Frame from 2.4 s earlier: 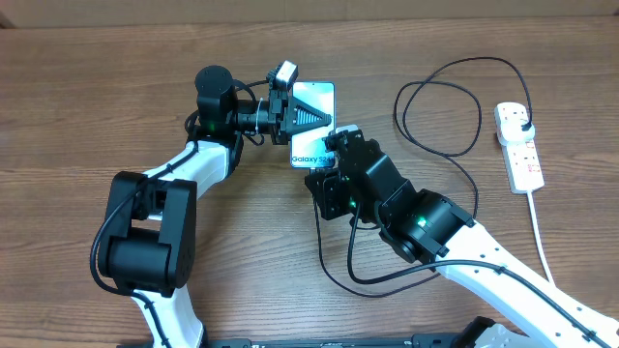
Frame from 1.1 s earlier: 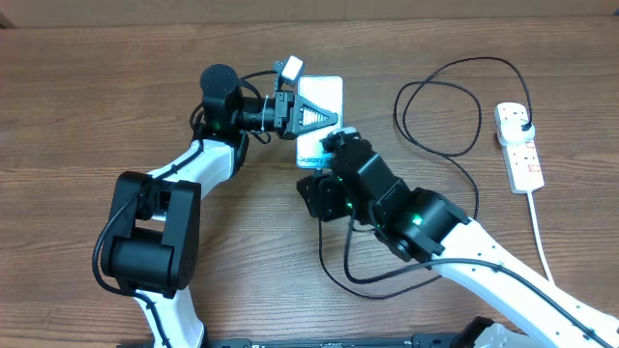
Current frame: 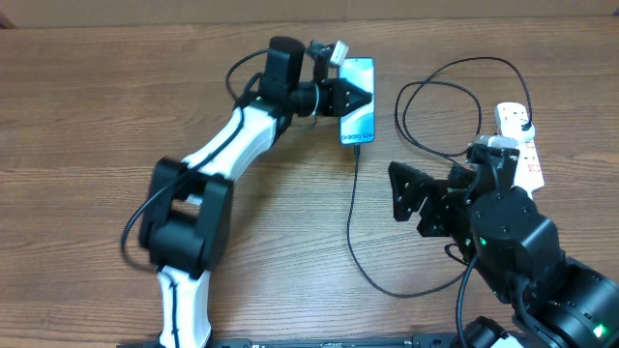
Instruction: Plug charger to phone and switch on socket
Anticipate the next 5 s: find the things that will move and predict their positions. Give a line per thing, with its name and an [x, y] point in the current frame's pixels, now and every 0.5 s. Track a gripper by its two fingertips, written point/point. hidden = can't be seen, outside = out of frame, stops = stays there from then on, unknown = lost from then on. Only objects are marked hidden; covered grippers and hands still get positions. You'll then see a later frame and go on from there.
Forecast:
Galaxy smartphone: [357, 101] [357, 129] [357, 138] [363, 147] [364, 152] [362, 155] stops
black charger cable: [435, 160] [436, 166] [437, 168] [439, 171] stops
robot's left gripper: [369, 95]/[369, 95] [369, 126]/[369, 125] [365, 138]/[365, 138] [374, 147]/[376, 146] [369, 150]/[384, 141] [361, 155]/[383, 141] [351, 164]/[380, 144] [338, 161]/[367, 138] [277, 162]/[314, 145] [164, 126]/[231, 113] [124, 179]/[197, 164]
robot's right gripper: [396, 166]/[451, 169] [435, 153]/[490, 169] [431, 140]/[485, 158] [447, 137]/[501, 160] [464, 134]/[515, 162] [464, 134]/[515, 162] [462, 135]/[514, 162] [456, 135]/[507, 162] [479, 137]/[503, 151] [538, 134]/[538, 134] [546, 140]/[546, 140]

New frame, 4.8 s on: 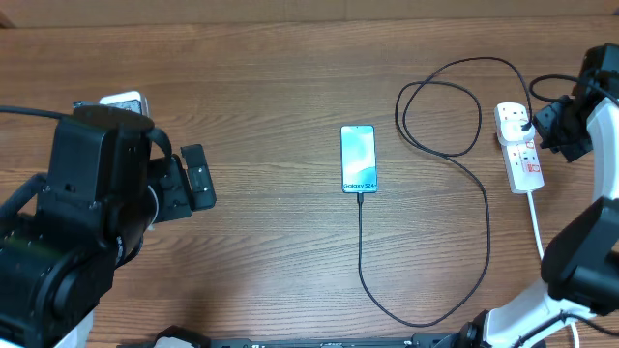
robot's left gripper: [128, 176]/[200, 162] [124, 179]/[197, 164] [125, 178]/[197, 163] [125, 178]/[197, 163] [119, 184]/[193, 169] [50, 246]/[127, 216] [4, 339]/[81, 310] outside/[72, 339] outside/[67, 339] outside outside
robot's right gripper: [549, 141]/[549, 141] [531, 141]/[531, 141] [530, 144]/[530, 144] [526, 146]/[526, 146] [525, 127]/[525, 127] outside outside [604, 93]/[604, 93] [543, 178]/[544, 178] [557, 325]/[557, 325] outside

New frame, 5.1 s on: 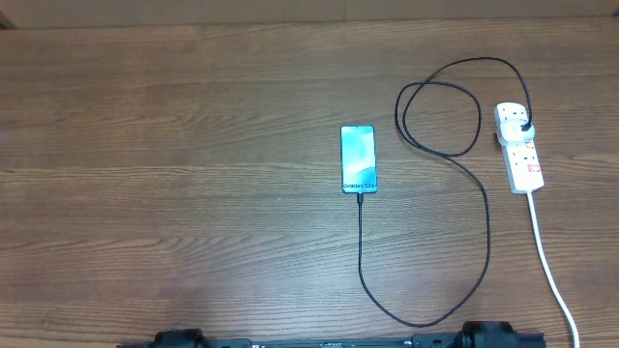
robot's left gripper: outside outside outside outside outside outside outside outside/[121, 323] [124, 231]/[168, 207] [138, 217]/[182, 198] [149, 210]/[200, 201]
robot's right gripper: outside [585, 248]/outside [481, 157]/[521, 166] [454, 181]/[490, 195] [458, 194]/[490, 216] stops

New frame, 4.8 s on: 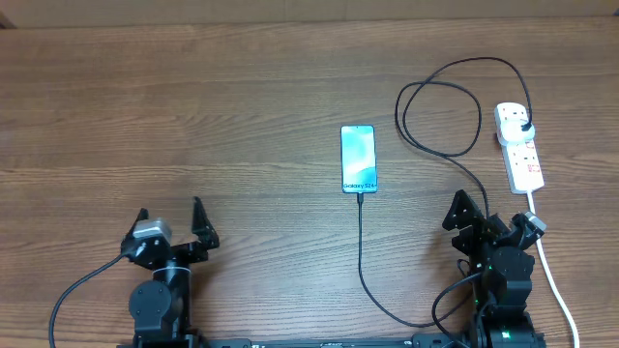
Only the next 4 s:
robot's right gripper: [460, 194]/[491, 216] [460, 194]/[491, 216] [460, 194]/[491, 216] [464, 191]/[498, 210] [461, 191]/[508, 197] [454, 193]/[506, 193] stops

